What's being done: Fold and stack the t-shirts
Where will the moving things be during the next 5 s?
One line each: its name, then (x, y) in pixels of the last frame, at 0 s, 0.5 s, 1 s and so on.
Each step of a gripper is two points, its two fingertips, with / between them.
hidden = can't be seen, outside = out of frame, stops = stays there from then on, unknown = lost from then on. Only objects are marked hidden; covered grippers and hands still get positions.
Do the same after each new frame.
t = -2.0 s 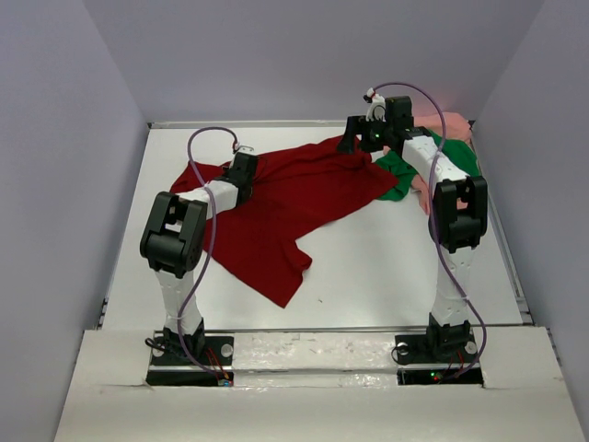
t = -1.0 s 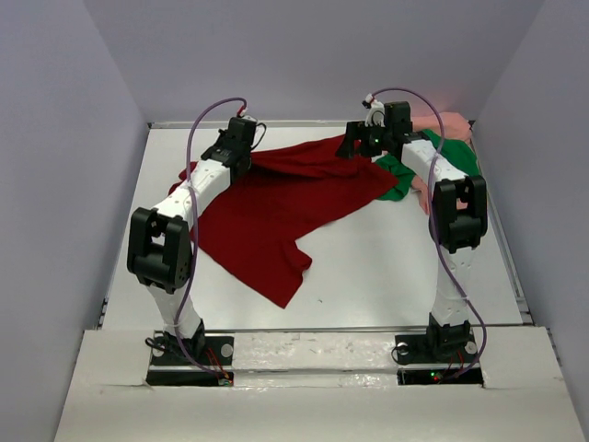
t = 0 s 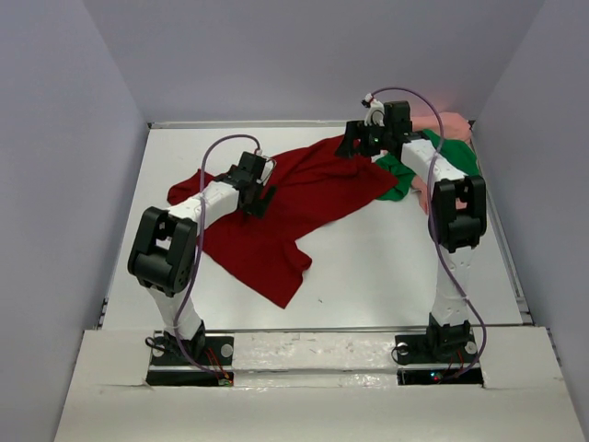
red t-shirt: (278, 210) (278, 210) (278, 210) (278, 210) (278, 210) (278, 210) (279, 210) (279, 210) (279, 210) (274, 211) (250, 218)
robot's left gripper: (230, 198)/(255, 211) (217, 177)/(245, 182) (204, 194)/(232, 197) (196, 181)/(225, 181) (201, 191)/(228, 191) (212, 192)/(239, 194) (242, 181)/(242, 181) (267, 230)/(267, 230) (268, 241)/(268, 241) (260, 241)/(260, 241) (234, 241)/(234, 241)
robot's right gripper: (336, 153)/(353, 151) (337, 161)/(337, 161) (334, 169)/(334, 169) (333, 148)/(333, 148) (337, 162)/(337, 162) (346, 160)/(346, 160) (346, 158)/(346, 158) (346, 158)/(346, 158) (346, 158)/(346, 158) (349, 138)/(349, 138) (346, 136)/(346, 136)

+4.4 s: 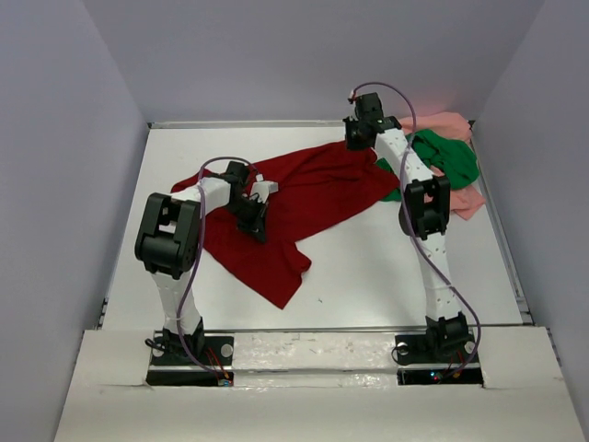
red t-shirt: (279, 209) (255, 216) (231, 224) (216, 228) stops
robot's left gripper: (264, 241)/(264, 241) (240, 241)/(240, 241) (186, 246)/(186, 246) (170, 236)/(181, 239) (192, 177)/(216, 183) (199, 170)/(224, 172) stops
robot's right gripper: (348, 148)/(348, 148) (346, 129)/(346, 129) (346, 144)/(346, 144) (339, 165)/(339, 165) (322, 177)/(327, 177) (303, 185)/(306, 186) (305, 210)/(311, 211) (303, 216)/(309, 217) (285, 233)/(291, 234) (288, 222)/(295, 222) (297, 220)/(304, 218)

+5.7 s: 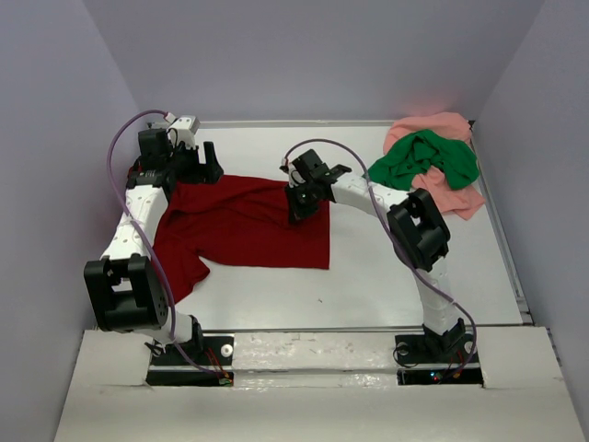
red t-shirt: (216, 228) (216, 228) (216, 228) (216, 228) (216, 228) (216, 229) (217, 228) (217, 227) (223, 228) (235, 229) (252, 229)
robot's right gripper: (290, 222)/(290, 222) (298, 211)/(298, 211) (284, 214)/(303, 206) (284, 218)/(302, 212) (285, 226)/(301, 221) (294, 227)/(294, 227) (296, 209)/(296, 209) (302, 196)/(302, 196) (332, 204)/(332, 204) (339, 194)/(339, 194) (362, 205)/(362, 205)

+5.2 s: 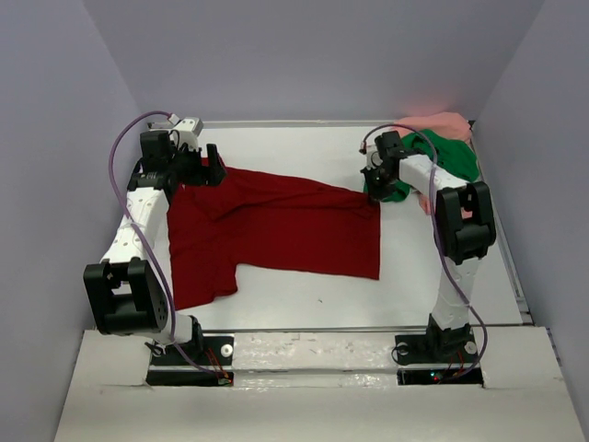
robot's left gripper: (201, 170)/(226, 173) (204, 171)/(228, 174) (202, 196)/(225, 196) (199, 200)/(222, 200) (211, 194)/(232, 195) (212, 197)/(225, 198) (217, 197)/(217, 197) (200, 193)/(225, 193) (203, 198)/(226, 198) (214, 197)/(216, 197) (206, 188)/(206, 188)
robot's right gripper: (373, 203)/(373, 203) (354, 203)/(372, 200) (326, 203)/(341, 199) (326, 197)/(341, 193) stops

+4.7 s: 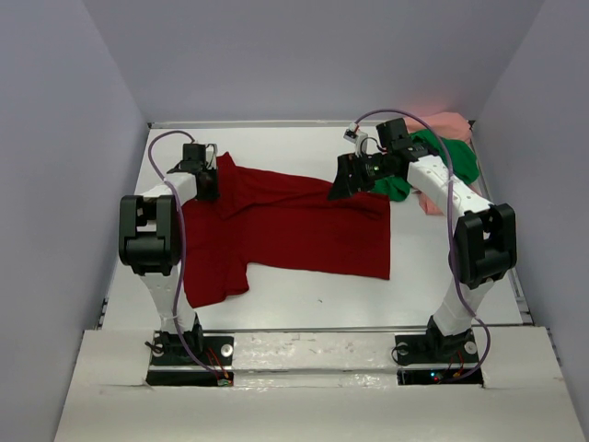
robot's left gripper: (214, 197)/(214, 197) (198, 176)/(198, 176) (202, 201)/(223, 202) (188, 203)/(217, 204) (177, 197)/(201, 196) (196, 201)/(212, 199) (204, 199)/(204, 199) (182, 190)/(194, 188) (193, 205)/(209, 202) (202, 204)/(202, 204) (189, 203)/(189, 203)

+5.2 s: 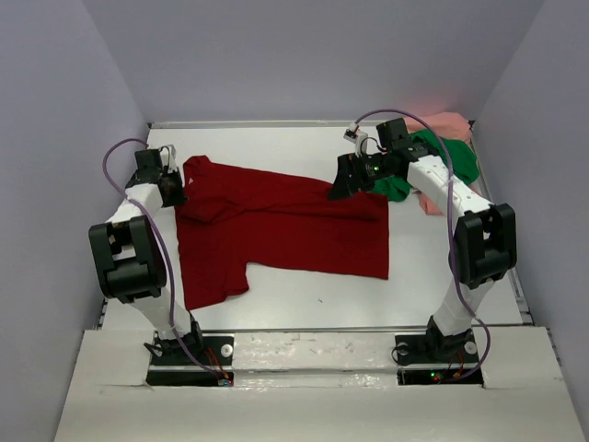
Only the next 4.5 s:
robot's left gripper: (183, 200)/(183, 200) (167, 213)/(168, 213) (163, 216)/(190, 210) (182, 185)/(208, 185) (197, 190)/(221, 190) (199, 193)/(223, 194) (197, 193)/(222, 195) (192, 190)/(218, 191) (198, 218)/(222, 220) (200, 216)/(222, 215)
robot's right gripper: (327, 198)/(341, 193) (327, 198)/(341, 193) (327, 201)/(338, 198) (334, 218)/(337, 218) (338, 193)/(339, 193) (338, 200)/(338, 200) (351, 199)/(351, 199) (347, 182)/(358, 176) (355, 224)/(371, 221) (356, 208)/(357, 208)

